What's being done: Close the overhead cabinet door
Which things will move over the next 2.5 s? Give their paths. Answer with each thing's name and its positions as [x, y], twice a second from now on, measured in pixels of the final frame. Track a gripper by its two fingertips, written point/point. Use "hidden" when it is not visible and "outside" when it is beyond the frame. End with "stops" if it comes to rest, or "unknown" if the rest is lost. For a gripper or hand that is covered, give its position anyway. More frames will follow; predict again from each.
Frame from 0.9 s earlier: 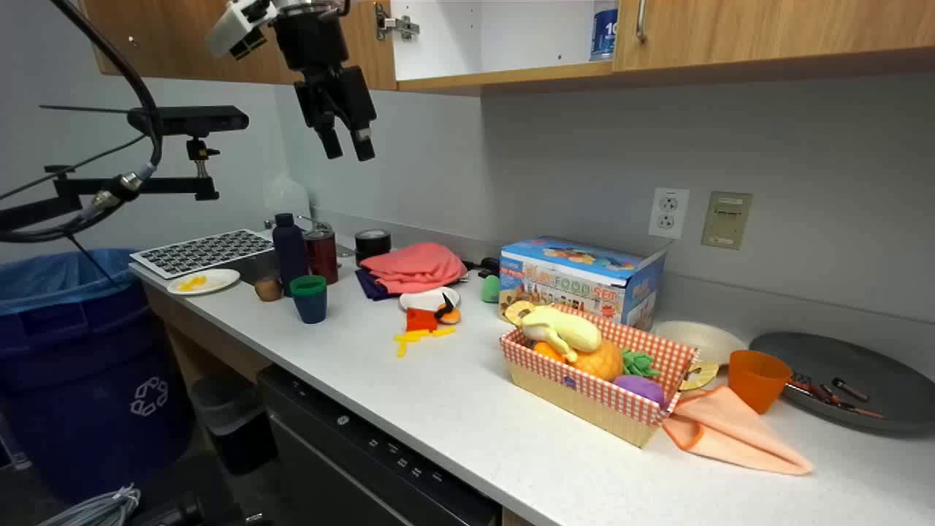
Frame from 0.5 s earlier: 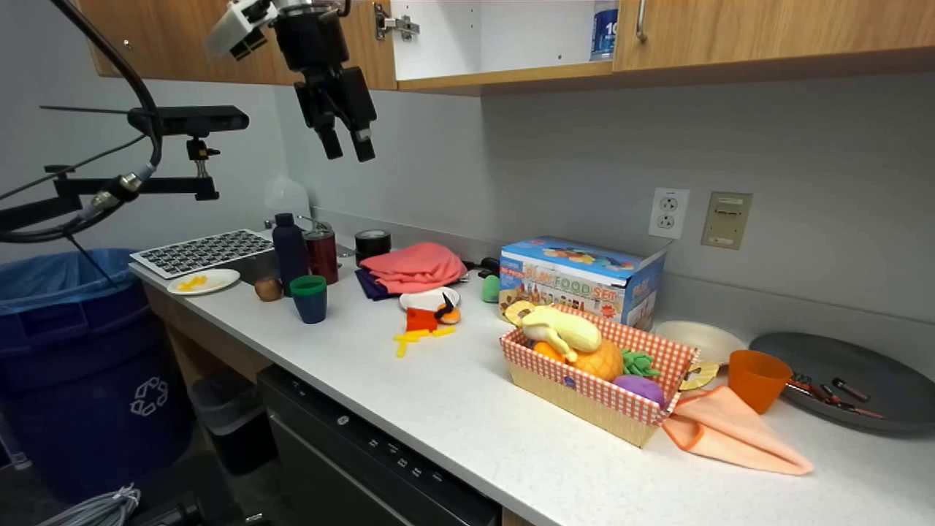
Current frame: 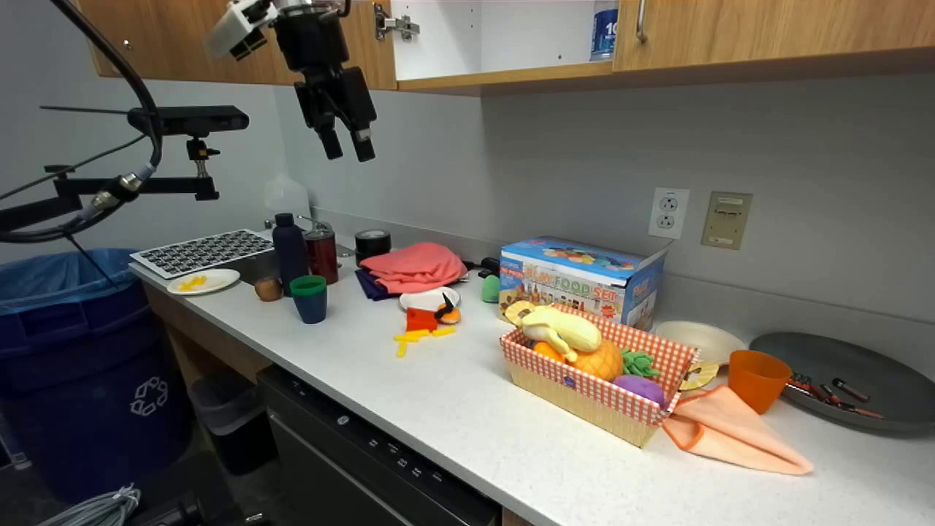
robot gripper: [335, 156]/[367, 158] [335, 156]/[367, 158] [245, 111]/[274, 108] [149, 63]/[175, 54] [53, 15]/[76, 0] outside

